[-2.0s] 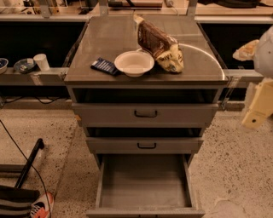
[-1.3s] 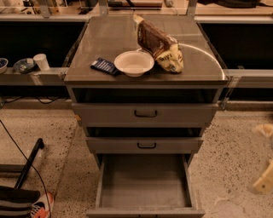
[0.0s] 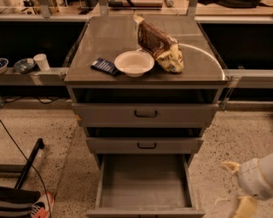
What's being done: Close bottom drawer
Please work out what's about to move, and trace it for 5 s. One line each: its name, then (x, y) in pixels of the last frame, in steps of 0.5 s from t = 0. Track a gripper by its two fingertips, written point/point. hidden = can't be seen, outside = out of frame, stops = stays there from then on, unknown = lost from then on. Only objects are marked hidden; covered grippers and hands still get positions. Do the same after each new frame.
robot gripper: (221, 164)/(232, 216) (209, 169)/(217, 216) (193, 174)/(200, 216) (176, 180)/(182, 216) (170, 184)/(174, 216) (169, 182)/(174, 216) (169, 182)/(173, 216) (167, 187)/(170, 216) (167, 197)/(168, 216) (168, 210)/(168, 215) (168, 214)/(168, 216)

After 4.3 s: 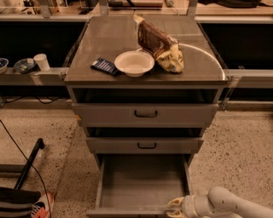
gray drawer with black handle: (145, 186) (145, 186) (145, 186) (145, 186) (145, 186) (145, 186) (145, 186) (145, 185) (145, 182) (145, 178) (145, 176)
robot gripper: (167, 206)/(167, 213) (169, 214)/(169, 216) (167, 215)/(167, 216) (167, 216)/(168, 216) (166, 216)/(167, 216) (167, 216)/(168, 216) (167, 216)/(168, 216) (166, 214)/(166, 216) (167, 208)/(167, 216) (168, 200)/(170, 216) (166, 200)/(168, 216)

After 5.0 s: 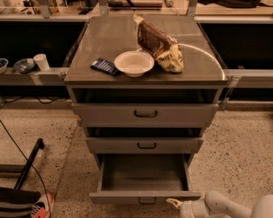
gray drawer with black handle: (145, 176) (145, 176) (145, 176) (145, 175) (145, 170) (145, 166) (145, 164) (145, 165) (145, 166) (144, 161) (144, 159)
robot gripper: (166, 200)/(168, 216) (165, 208)/(166, 216) (164, 210)/(165, 214) (165, 206)/(166, 212) (165, 197)/(167, 215) (165, 187)/(168, 216) (165, 184)/(168, 216) (161, 186)/(163, 212) (160, 185)/(160, 199) (164, 175)/(164, 205) (164, 171)/(165, 207)

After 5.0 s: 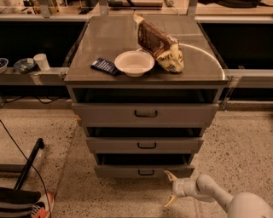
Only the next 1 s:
robot gripper: (164, 171)/(165, 207) (161, 173)/(161, 200) (159, 175)/(159, 192)

